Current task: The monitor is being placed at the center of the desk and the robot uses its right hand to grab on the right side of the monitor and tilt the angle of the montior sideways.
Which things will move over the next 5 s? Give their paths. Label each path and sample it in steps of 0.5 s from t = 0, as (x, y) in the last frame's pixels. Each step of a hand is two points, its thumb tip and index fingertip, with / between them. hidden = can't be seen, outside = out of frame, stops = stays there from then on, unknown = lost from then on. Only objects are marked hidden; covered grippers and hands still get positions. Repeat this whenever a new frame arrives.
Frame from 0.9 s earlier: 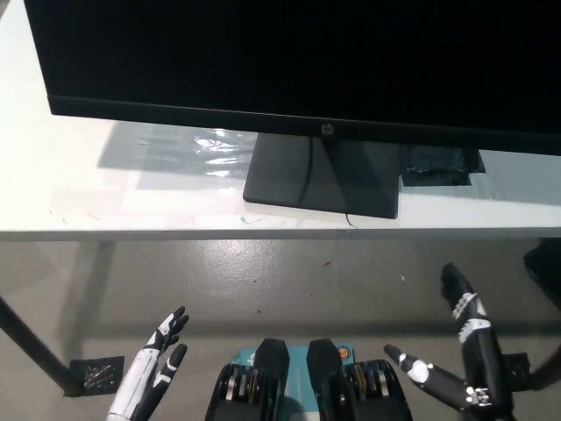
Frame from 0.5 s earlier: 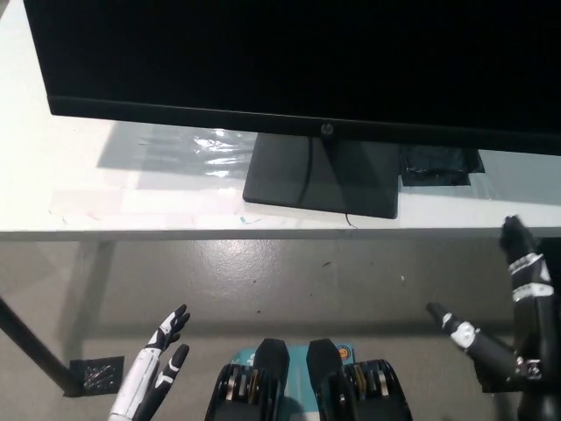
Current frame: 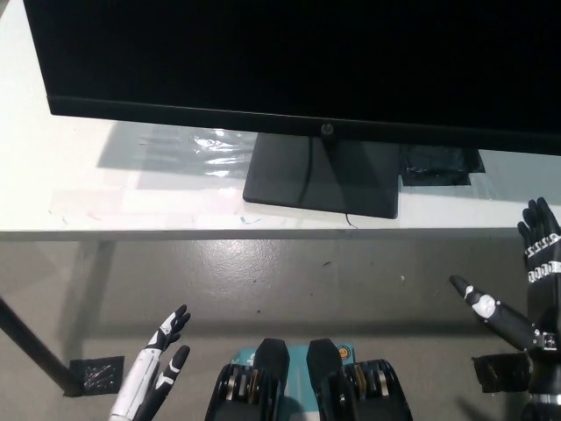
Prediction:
left robot hand: (186, 347)/(184, 306) (186, 356)/(184, 316) (186, 362)/(185, 322) (187, 363)/(185, 324) (186, 362)/(185, 322) (185, 359)/(184, 319) stops
right robot hand: (452, 279)/(541, 199) (470, 259)/(555, 184) (480, 231)/(559, 159) (494, 199)/(559, 137) (505, 181)/(559, 128) (466, 210)/(522, 161) (431, 232)/(486, 187) (449, 204)/(501, 161) (491, 168)/(542, 131) (509, 143)/(558, 112) (512, 137)/(559, 108)

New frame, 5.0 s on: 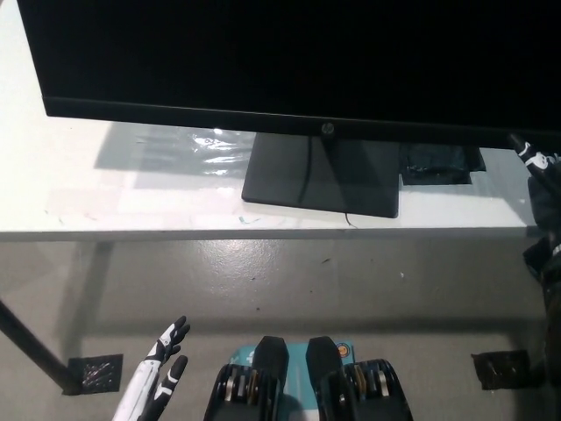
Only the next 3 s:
black HP monitor: (313, 75) (311, 72) (313, 68) (313, 67) (320, 68) stops
right robot hand: (512, 137)/(559, 108) (507, 121)/(555, 93) (507, 103)/(553, 78) (502, 115)/(551, 86) (491, 206)/(553, 151) (461, 296)/(541, 210) (427, 351)/(521, 241)

